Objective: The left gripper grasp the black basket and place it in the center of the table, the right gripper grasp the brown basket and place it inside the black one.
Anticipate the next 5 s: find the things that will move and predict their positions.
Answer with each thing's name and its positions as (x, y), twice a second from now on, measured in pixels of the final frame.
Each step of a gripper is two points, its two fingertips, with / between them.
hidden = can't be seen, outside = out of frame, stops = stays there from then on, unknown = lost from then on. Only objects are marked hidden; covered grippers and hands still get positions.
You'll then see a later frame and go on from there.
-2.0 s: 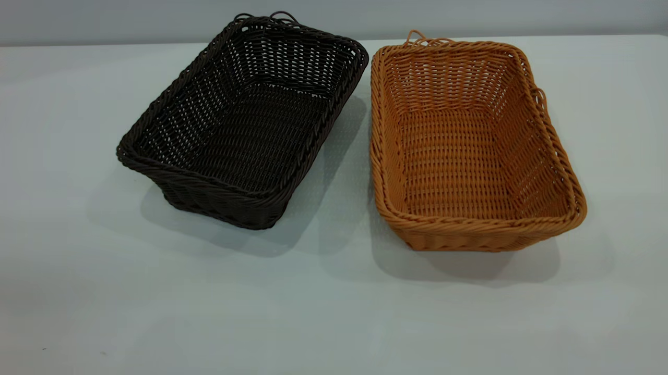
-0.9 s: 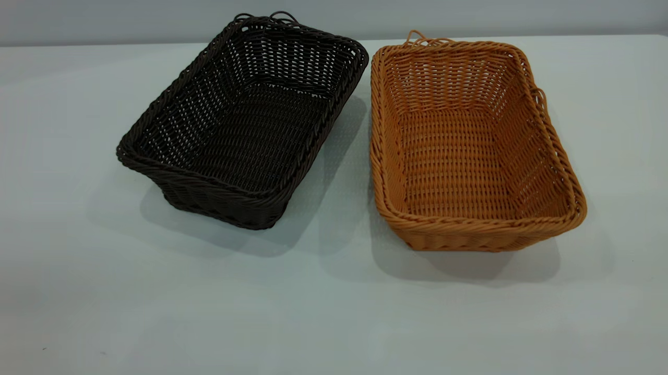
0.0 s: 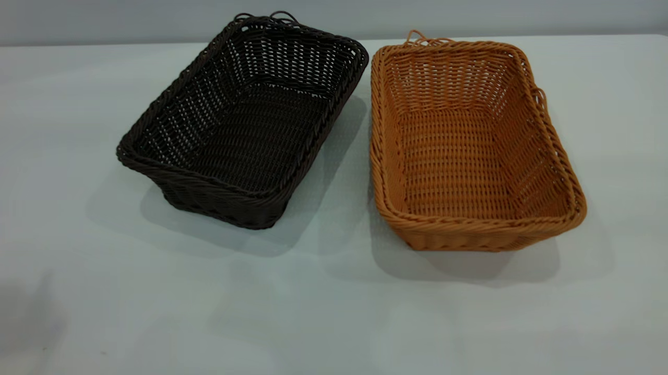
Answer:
black wicker basket: (244, 123) (244, 123) (244, 123) (240, 109) (237, 96) (235, 84) (233, 73) (231, 62) (257, 92) (354, 156) (387, 172)
brown wicker basket: (471, 146) (471, 146) (471, 146) (471, 146) (471, 146) (466, 143) (460, 139) (454, 135) (593, 44) (620, 8) (616, 5)
robot's left gripper: outside outside (120, 52)/(159, 59) (162, 94)/(197, 102) (192, 79)/(197, 80) (186, 16)/(190, 18) (187, 8)/(192, 10) (186, 4)/(191, 7) (228, 34)/(231, 38) (322, 102)/(326, 105) (338, 129)/(343, 132)
robot's right gripper: outside outside outside outside (576, 137)/(631, 187) (489, 176)/(523, 233) (469, 201)/(495, 250) (489, 212)/(496, 224) outside outside outside

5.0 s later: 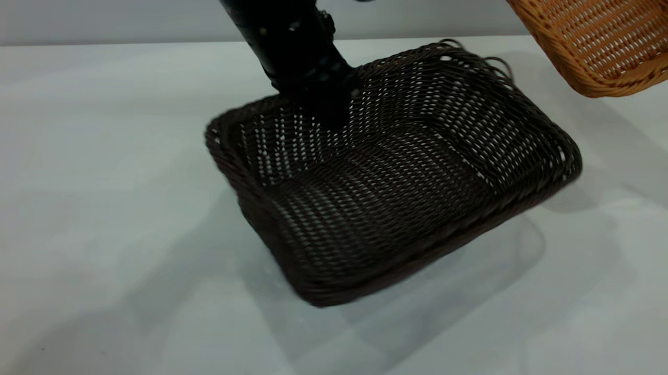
black wicker basket: (389, 173) (325, 201) (328, 205) (328, 195) (328, 195) (328, 197) stops
brown wicker basket: (616, 5) (598, 8) (595, 7) (512, 34) (388, 99) (346, 144) (333, 166) (332, 173) stops
robot's left gripper: (339, 128)/(343, 131) (324, 141)/(324, 146) (326, 126)/(330, 149) outside/(270, 3) outside outside outside outside outside outside outside
robot's right gripper: outside outside outside (658, 54)/(663, 60) (520, 113)/(527, 117) (483, 140)/(489, 142) (466, 146)/(480, 150) (458, 107)/(507, 116) outside outside outside

